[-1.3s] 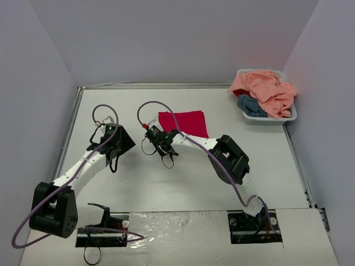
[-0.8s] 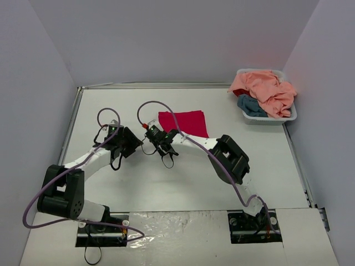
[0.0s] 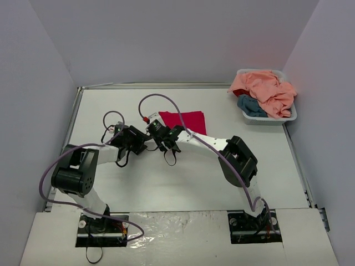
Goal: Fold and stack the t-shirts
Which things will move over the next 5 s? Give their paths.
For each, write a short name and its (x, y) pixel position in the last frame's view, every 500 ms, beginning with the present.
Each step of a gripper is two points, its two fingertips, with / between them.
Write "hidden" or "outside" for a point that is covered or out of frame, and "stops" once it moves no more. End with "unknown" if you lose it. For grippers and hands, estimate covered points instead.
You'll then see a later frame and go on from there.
folded red t-shirt: (184, 132) (185, 132) (185, 132) (186, 132) (186, 132) (182, 131) (177, 130) (163, 126) (148, 121) (136, 116) (130, 112)
robot's left gripper: (147, 145)/(151, 138) (158, 140)/(161, 133) (163, 138)/(165, 131) (163, 135)/(165, 132) (163, 135)/(163, 135) (163, 133)/(163, 133) (157, 130)/(158, 130) (145, 124)/(146, 124) (129, 121)/(129, 121) (118, 115)/(119, 115) (111, 111)/(112, 110)
robot's right gripper: (164, 145)/(164, 145) (167, 147)/(167, 147) (167, 146)/(167, 146) (169, 146)/(169, 146) (164, 149)/(174, 144) (170, 151)/(182, 143) (175, 154)/(187, 147) (179, 154)/(191, 146) (179, 155)/(191, 148) (179, 158)/(191, 150) (179, 159)/(191, 151)

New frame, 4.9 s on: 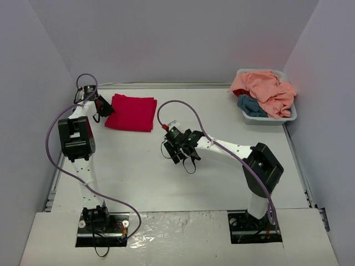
folded red t-shirt: (131, 113) (124, 109) (118, 107) (112, 106) (109, 105) stops
robot's left gripper: (113, 112)/(113, 111) (105, 109)/(106, 108) (99, 106)/(100, 105) (91, 105)/(92, 104) (89, 105)/(90, 104) (89, 106)/(91, 103) (86, 105)/(89, 102) (78, 94)/(82, 91) (89, 79)/(95, 76) (125, 108)/(133, 107) (138, 124)/(147, 125)
robot's right gripper: (179, 158)/(191, 150) (180, 161)/(191, 153) (180, 162)/(191, 155) (181, 163)/(192, 155) (178, 162)/(190, 155) (176, 161)/(188, 154) (175, 161)/(186, 153) (173, 161)/(185, 153) (174, 161)/(185, 154) (182, 145)/(197, 140) (191, 140)/(207, 136)

